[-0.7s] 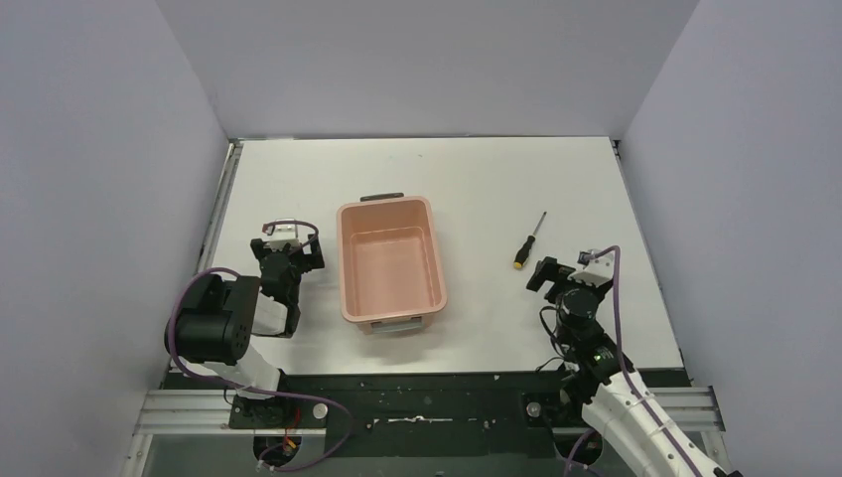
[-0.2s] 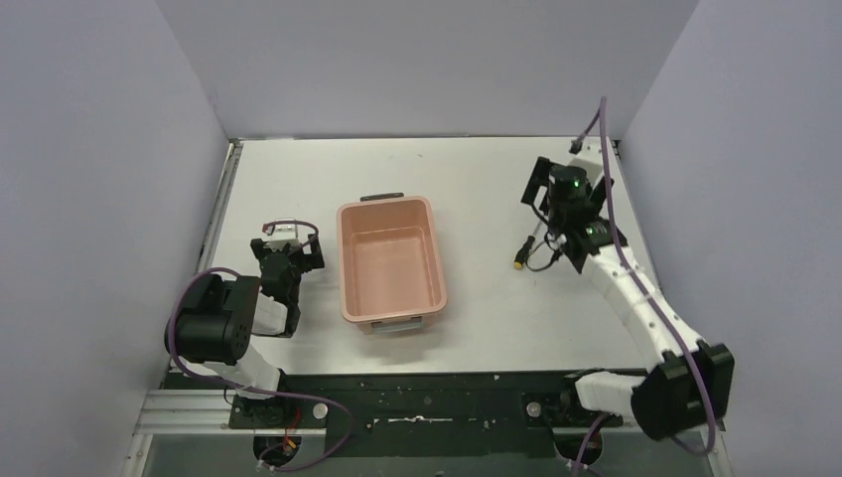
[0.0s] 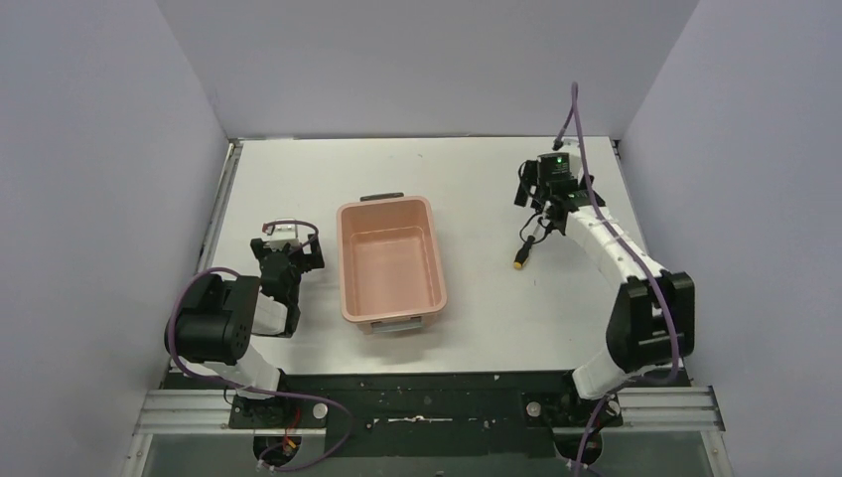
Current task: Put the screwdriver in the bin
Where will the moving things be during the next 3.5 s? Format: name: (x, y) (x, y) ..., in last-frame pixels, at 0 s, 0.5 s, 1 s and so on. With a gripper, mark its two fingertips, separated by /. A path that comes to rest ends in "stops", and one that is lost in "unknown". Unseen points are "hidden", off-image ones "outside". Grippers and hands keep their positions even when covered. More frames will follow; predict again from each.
black and yellow screwdriver: (529, 242) (530, 240) (461, 220) (390, 244) (395, 277) stops
right gripper: (520, 203)/(596, 204) (524, 226)/(553, 228) (458, 225)/(468, 225) (388, 253)/(399, 251) (387, 284)/(404, 280) (404, 257)/(445, 247) (452, 239)/(516, 230) (517, 278)/(583, 279)

